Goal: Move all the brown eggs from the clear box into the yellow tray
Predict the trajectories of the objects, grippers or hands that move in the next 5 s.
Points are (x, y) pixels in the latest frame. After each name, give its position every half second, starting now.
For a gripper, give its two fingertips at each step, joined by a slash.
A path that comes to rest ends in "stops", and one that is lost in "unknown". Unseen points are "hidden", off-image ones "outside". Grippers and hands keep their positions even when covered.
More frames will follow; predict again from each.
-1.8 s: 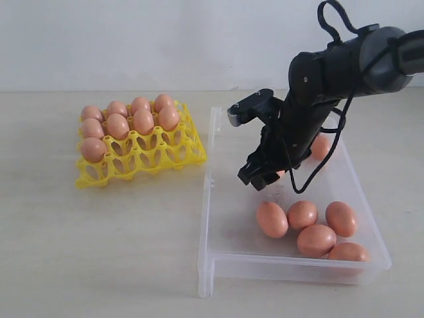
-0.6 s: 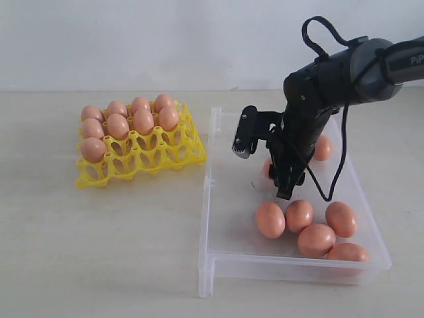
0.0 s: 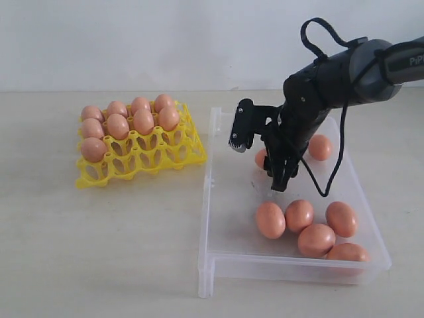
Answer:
brown egg: (266, 160) (280, 161) (273, 146) (258, 126) (183, 105) (141, 111) (111, 123) (117, 133) (118, 139) (120, 143) (121, 144)
robot's right gripper: (273, 174)/(277, 147) (258, 168)/(269, 145) (259, 160)/(273, 146) (241, 118)/(259, 107) (169, 75)/(187, 69) (97, 94)/(116, 86) (96, 107)/(113, 101) (98, 117)/(115, 111) (95, 123)/(112, 115) (93, 123)/(117, 114) (92, 63)/(101, 60)

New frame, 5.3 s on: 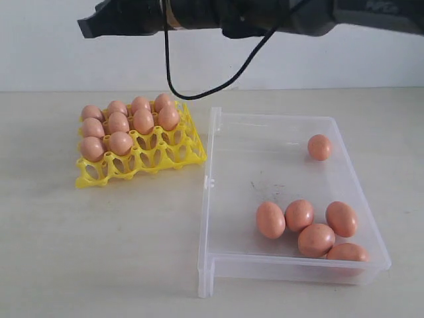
brown egg: (319, 147) (319, 147) (319, 147) (319, 147) (317, 147) (310, 148) (300, 138) (267, 92) (218, 75) (161, 82) (103, 89)
robot's right gripper: (97, 10)/(98, 10) (324, 82)/(324, 82) (307, 136)/(333, 123) (300, 141)/(328, 126) (300, 147)/(329, 134) (298, 157)/(324, 146) (282, 149)/(303, 141) (258, 88)/(281, 83) (210, 83)/(232, 78) (167, 108)/(190, 98) (79, 99)/(105, 98)

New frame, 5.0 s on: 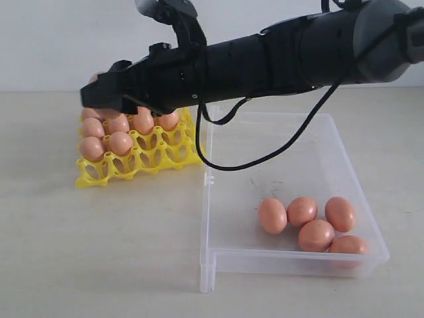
brown egg: (103, 89) (189, 156) (160, 84) (144, 128) (147, 136) stops
robot's right gripper: (79, 99)/(105, 98) (168, 164)/(189, 152) (142, 96)/(166, 84) (124, 121)/(141, 113) (132, 128)/(150, 122) (133, 127)/(150, 121) (131, 129)/(154, 122) (129, 88)/(148, 81) (198, 49)/(198, 49) (298, 91)/(299, 91) (292, 182)/(292, 182)

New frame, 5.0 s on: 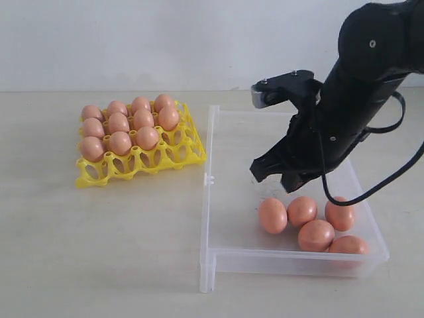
brown egg: (273, 216) (273, 216) (276, 216) (245, 143) (214, 71) (174, 100) (170, 125) (170, 130) stops
robot's right gripper: (292, 182)/(292, 182) (249, 208)/(281, 198) (255, 223)/(277, 213) (242, 119)/(267, 114) (198, 55)/(223, 51) (156, 100)/(175, 96) (148, 119)/(167, 115) (149, 122)/(168, 118) (150, 123)/(170, 119) stops

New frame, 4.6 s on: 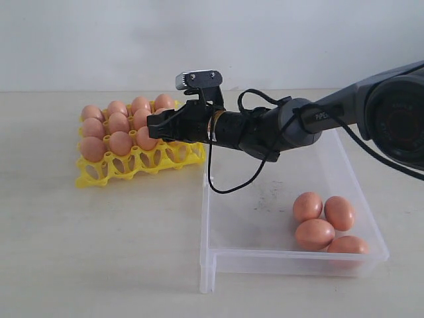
brown egg: (308, 207) (308, 207) (308, 207) (308, 207) (308, 207) (306, 207) (296, 206) (301, 205) (295, 173) (288, 142) (282, 110)
brown egg: (315, 235) (315, 235) (315, 235) (315, 235) (315, 235) (315, 235) (315, 235) (315, 235) (314, 232) (313, 229) (311, 227)
robot's right gripper: (151, 123)/(170, 119) (147, 124)/(172, 119) (161, 80)/(178, 77) (307, 60)/(307, 60) (310, 165)/(315, 163) (288, 206)/(324, 205) (278, 212)/(312, 211) (276, 207)/(307, 201) (285, 217)/(308, 200) (280, 200)/(297, 189) (265, 106)/(289, 100)

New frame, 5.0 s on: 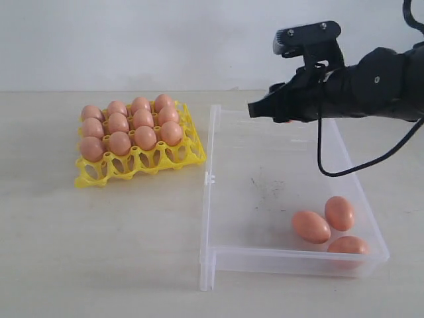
brown egg: (282, 110) (209, 129) (136, 149) (93, 160) (92, 160) (88, 160) (90, 160) stops
robot's right gripper: (265, 106)/(289, 100) (135, 65)/(159, 56) (65, 150)/(83, 137) (72, 155)/(90, 144) (78, 156)/(96, 144) (67, 157)/(86, 143) (72, 157)/(90, 143) (73, 156)/(94, 142) (79, 105)/(104, 96) (198, 57)/(198, 57) (290, 150)/(290, 150)

